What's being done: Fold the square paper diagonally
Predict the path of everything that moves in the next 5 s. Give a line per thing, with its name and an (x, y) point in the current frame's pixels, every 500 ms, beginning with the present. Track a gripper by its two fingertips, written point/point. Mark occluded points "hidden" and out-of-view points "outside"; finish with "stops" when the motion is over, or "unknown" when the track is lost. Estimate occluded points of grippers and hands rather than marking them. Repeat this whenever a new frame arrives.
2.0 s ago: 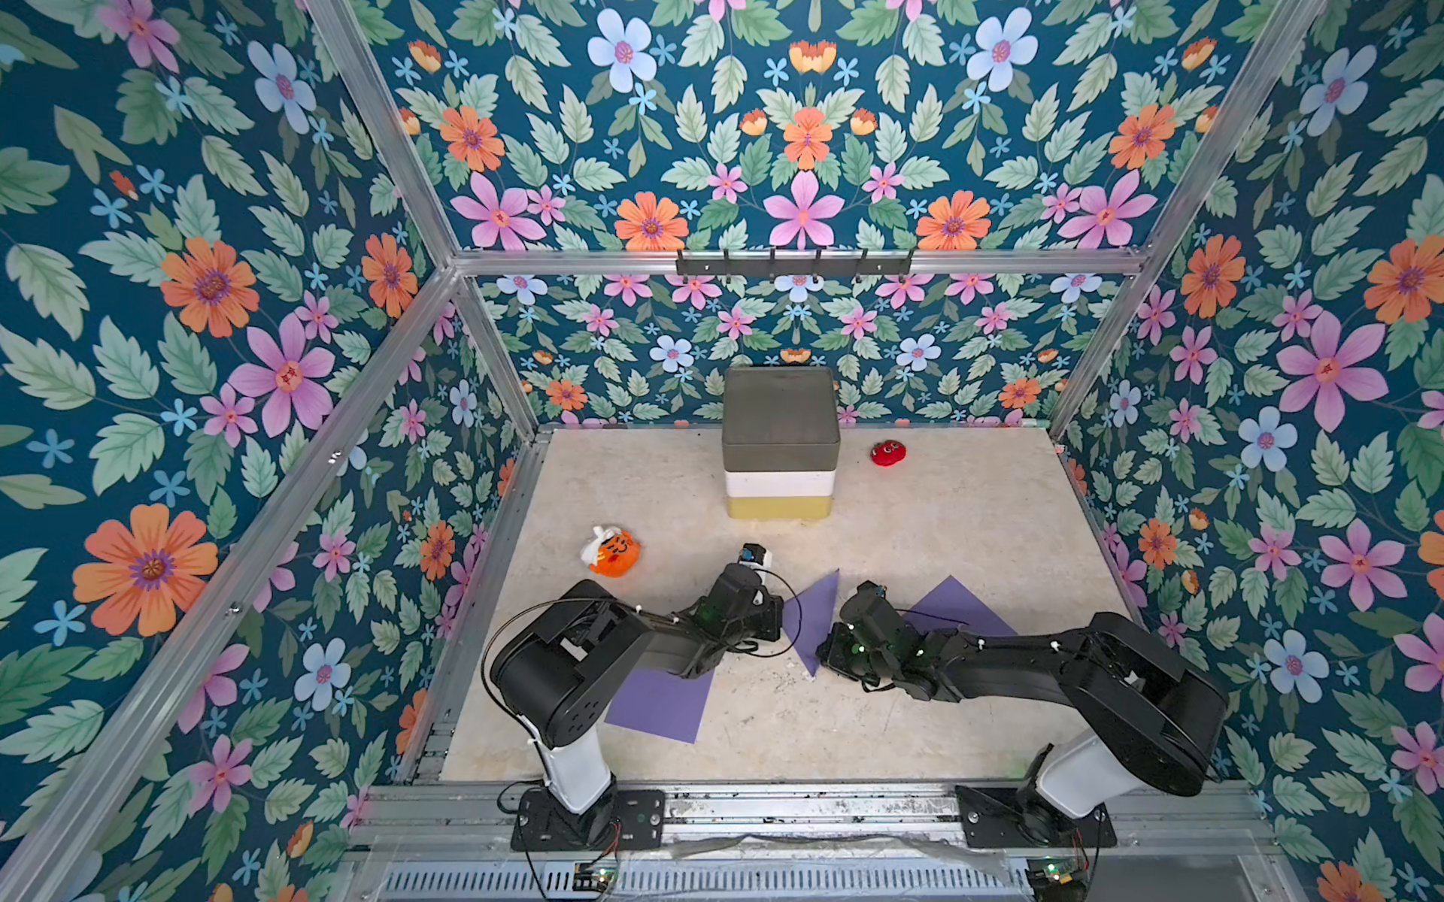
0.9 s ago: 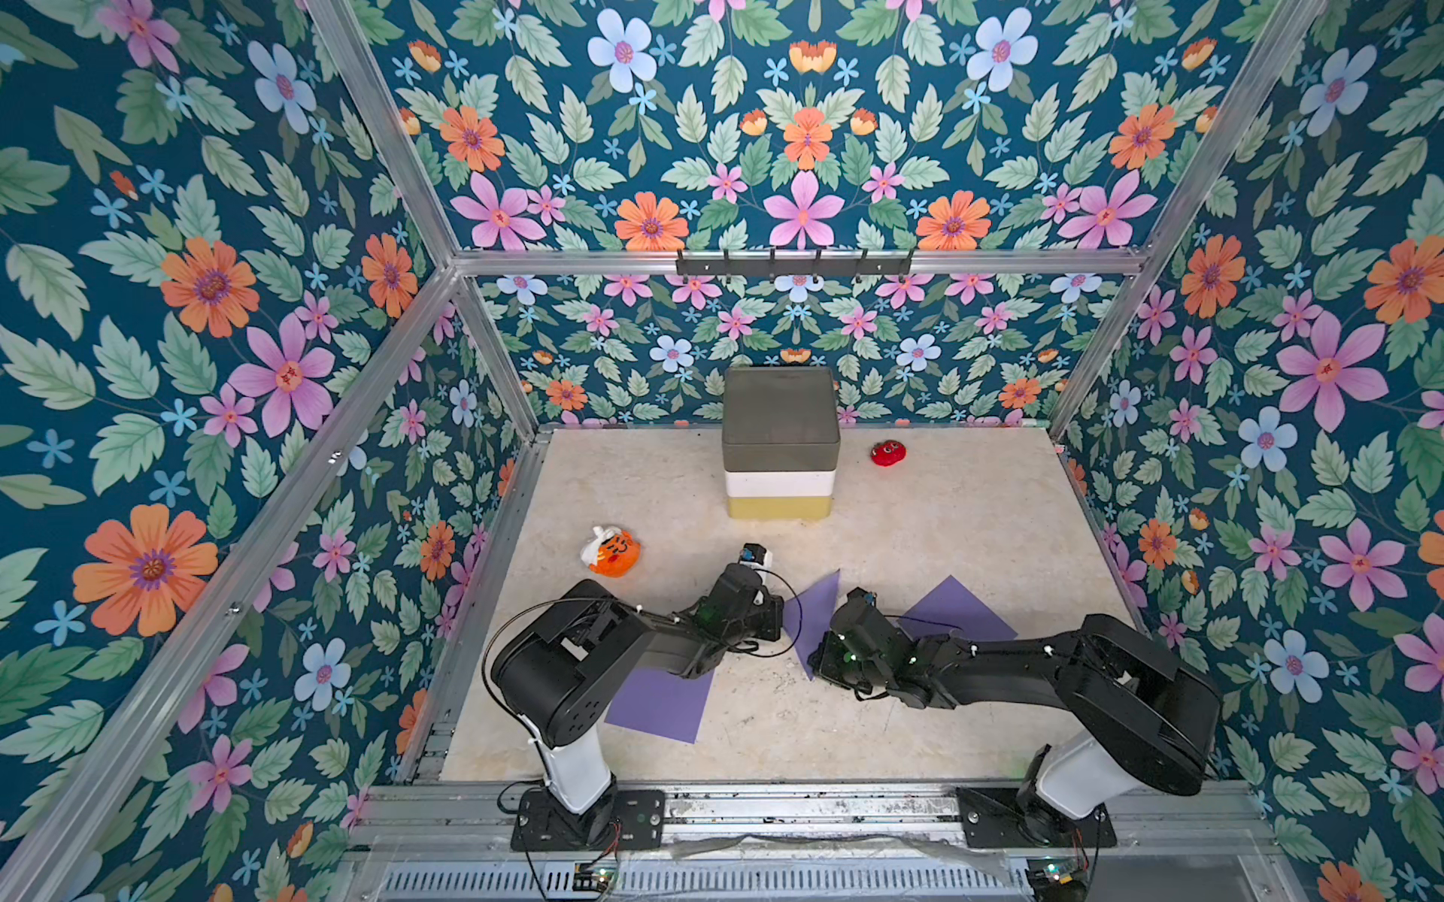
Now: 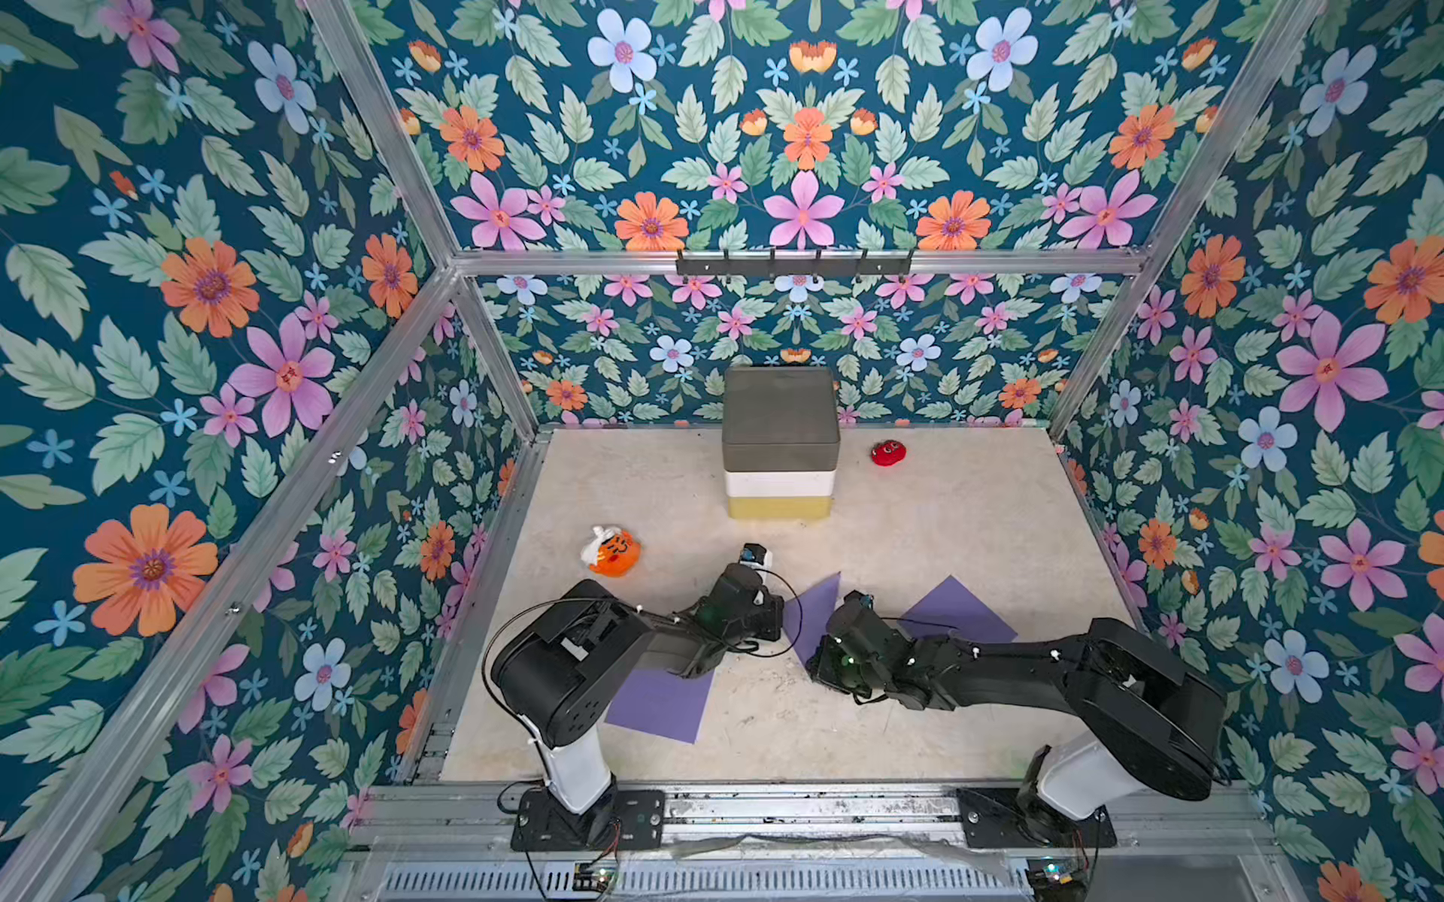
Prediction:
right gripper: (810, 665)/(817, 674) (811, 673)/(819, 684) (830, 642)/(840, 656) (839, 601)/(848, 616) (831, 594)/(841, 608) (830, 595)/(839, 608) (825, 594)/(834, 607) (819, 594)/(828, 604) (820, 598)/(827, 607) (825, 601)/(832, 611) (829, 608)/(835, 619)

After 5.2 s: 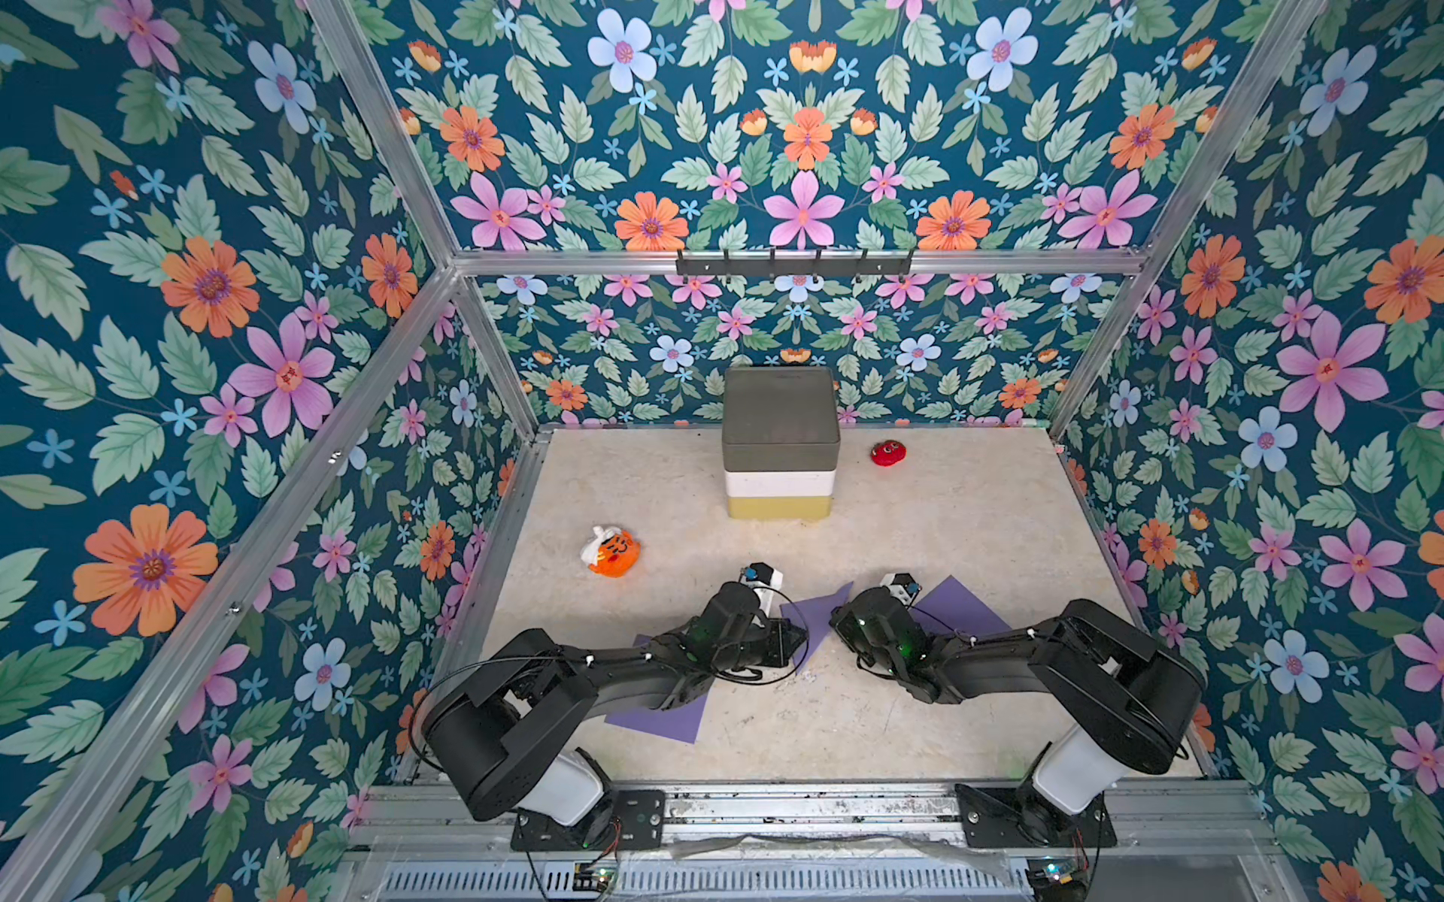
right gripper: (830, 613)/(835, 625) (826, 618)/(830, 627) (827, 615)/(832, 625) (837, 601)/(842, 618) (850, 598)/(860, 617) (826, 602)/(837, 616) (833, 611)/(842, 622) (855, 595)/(864, 611) (858, 582)/(867, 598) stops

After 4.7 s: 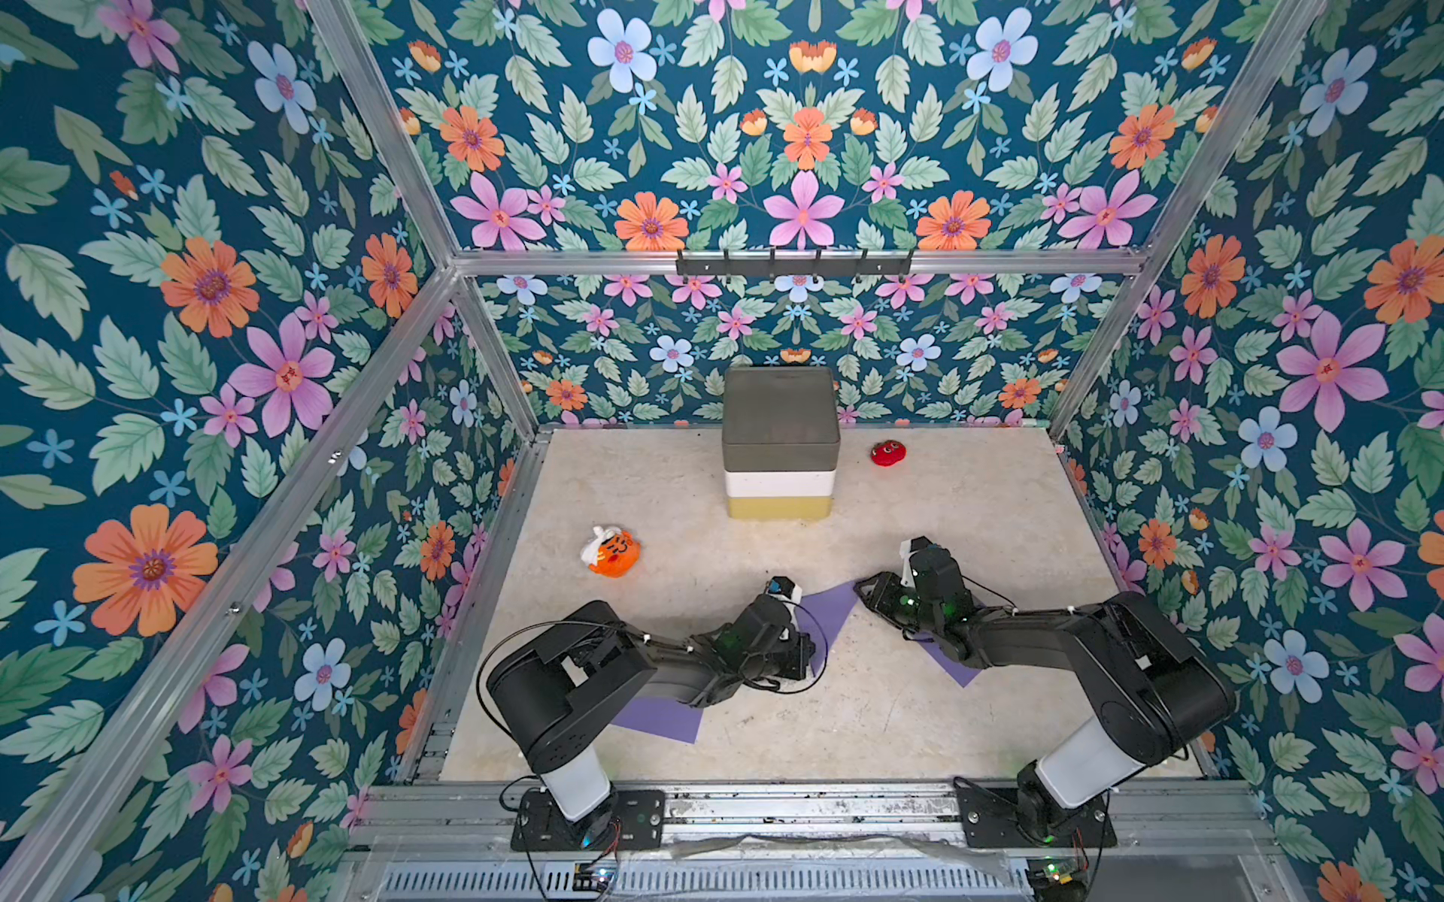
folded purple paper triangle: (821, 618) (821, 618) (821, 617) (831, 608) (855, 588) (875, 573) (894, 561) stops
left gripper: (815, 645)/(810, 654) (815, 645)/(810, 654) (815, 645)/(810, 654) (812, 639)/(806, 651) (804, 624)/(798, 643) (789, 618)/(784, 640) (769, 618)/(766, 640) (747, 614)/(745, 635) (733, 615)/(733, 635) (733, 621)/(733, 641) (765, 604)/(763, 624)
right gripper: (853, 584)/(862, 598) (847, 586)/(856, 598) (843, 586)/(853, 596) (854, 581)/(862, 590) (884, 567)/(891, 576) (906, 560)/(912, 570) (924, 557)/(927, 569) (929, 555)/(933, 570) (931, 560)/(936, 578) (921, 574)/(927, 592) (909, 574)/(916, 591)

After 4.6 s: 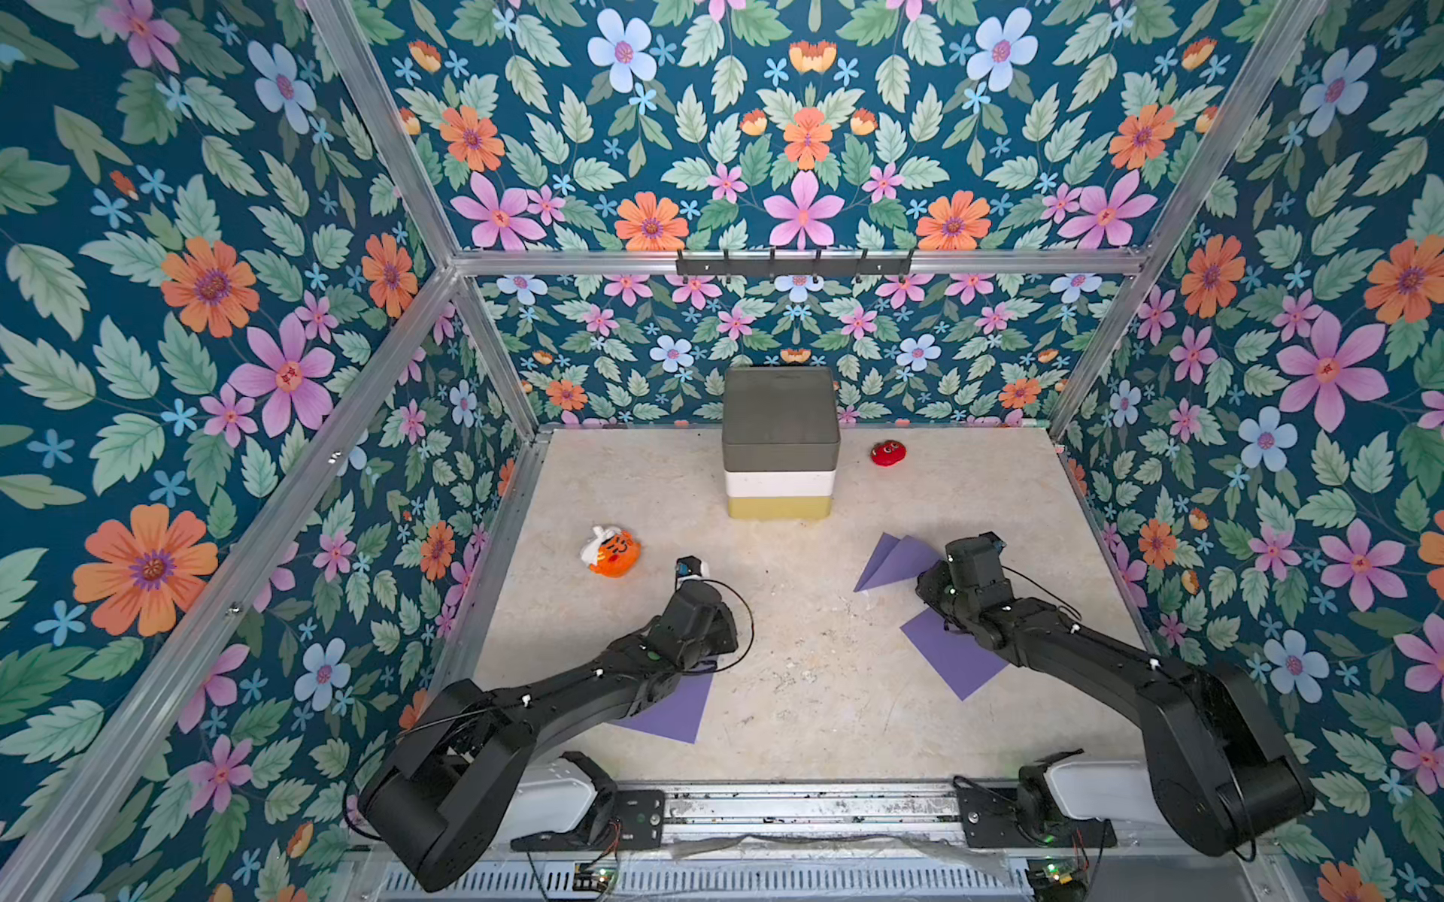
left gripper: (733, 622)/(733, 643) (772, 600)/(771, 619) (812, 577)/(808, 596) (851, 555)/(846, 573) (870, 566)/(865, 580) (870, 574)/(865, 585) (868, 573)/(864, 584) stops
right gripper: (918, 577)/(925, 595) (907, 574)/(914, 590) (896, 570)/(902, 585) (884, 566)/(891, 580) (886, 568)/(892, 581) (886, 571)/(893, 583) (895, 575)/(902, 587) (911, 581)/(918, 594) (915, 582)/(922, 595) (902, 572)/(909, 584) (889, 561)/(896, 573)

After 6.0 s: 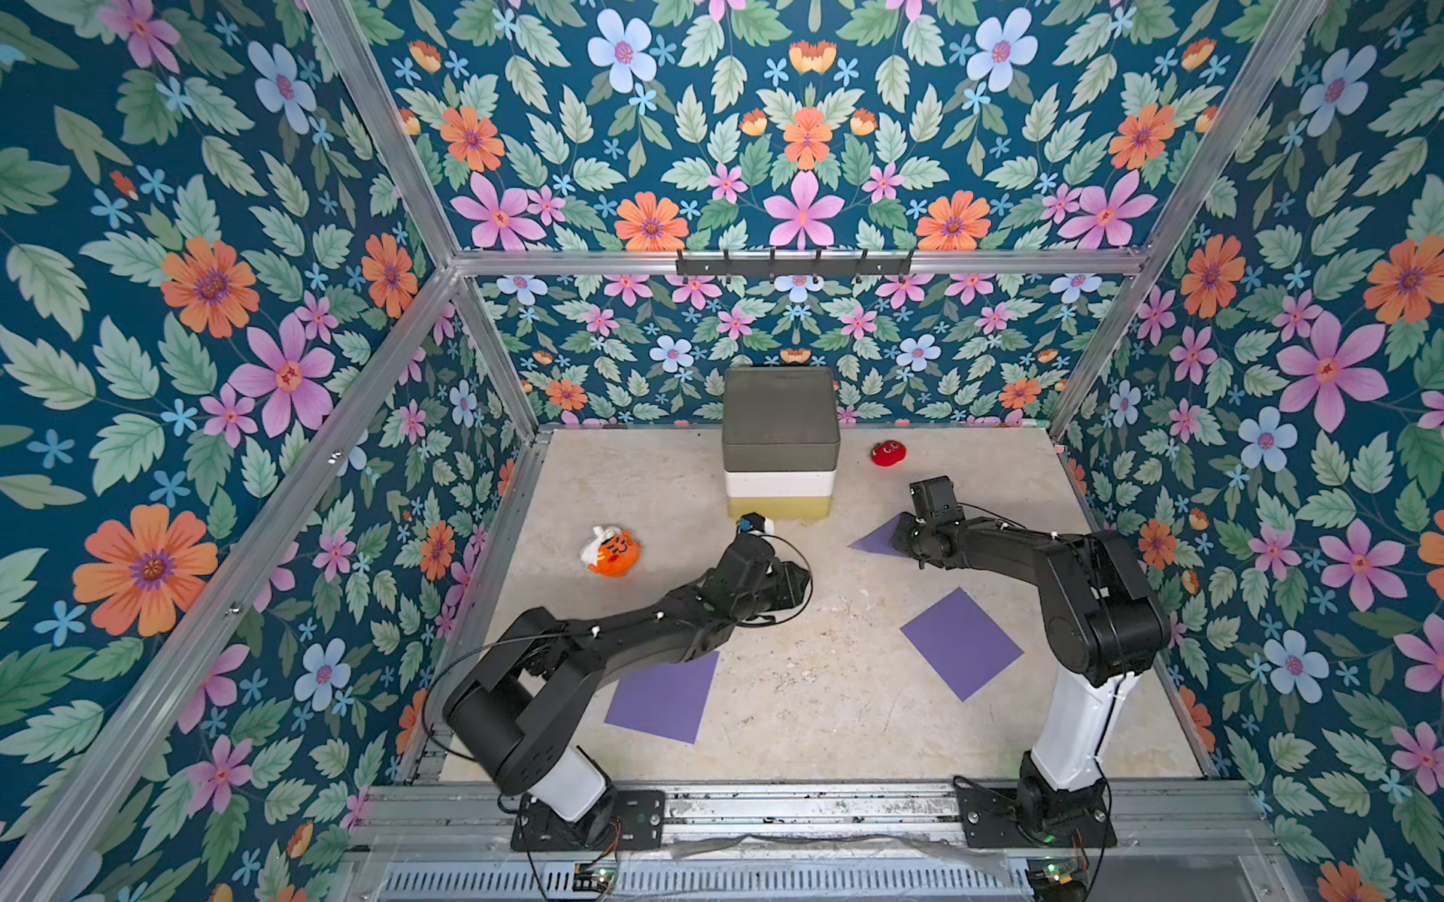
purple square paper: (663, 690) (663, 690) (664, 689) (688, 679) (742, 661) (742, 661) (742, 661) (748, 657) (764, 652) (787, 647) (787, 647)
left gripper: (808, 573)/(803, 595) (754, 614)/(749, 634) (711, 648)/(706, 666) (737, 645)/(731, 662) (807, 619)/(800, 637) (759, 592)/(761, 621) (707, 607)/(714, 640) (713, 617)/(716, 652) (729, 613)/(726, 650) (740, 610)/(731, 645) (753, 617)/(745, 644)
right gripper: (894, 532)/(898, 543) (897, 523)/(903, 538) (894, 528)/(901, 547) (880, 571)/(888, 596) (900, 585)/(904, 612) (846, 608)/(851, 636) (776, 644)/(781, 668) (760, 657)/(764, 678) (780, 647)/(783, 667) (817, 628)/(821, 648) (844, 633)/(849, 650)

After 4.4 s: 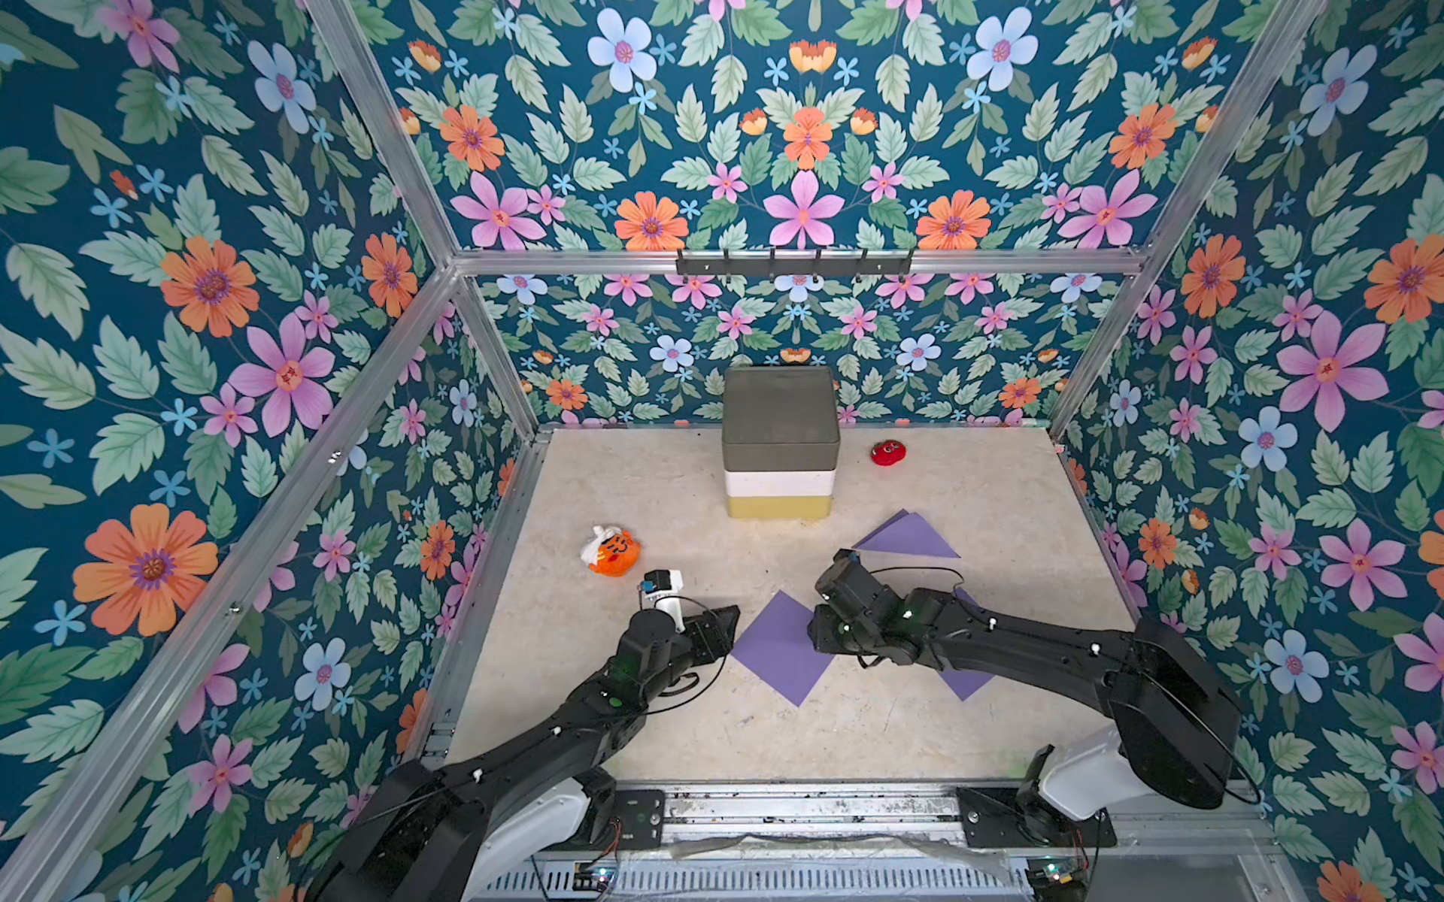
left gripper: (738, 609)/(729, 645) (756, 616)/(747, 643) (746, 631)/(739, 650) (745, 638)/(739, 652) stops
right gripper: (812, 627)/(817, 647) (846, 634)/(851, 652) (836, 627)/(842, 641) (832, 625)/(839, 638) (831, 626)/(838, 638) (830, 627)/(837, 638) (830, 627)/(837, 638) (830, 627)/(837, 638) (821, 621)/(828, 633) (807, 610)/(814, 621) (805, 602)/(812, 613)

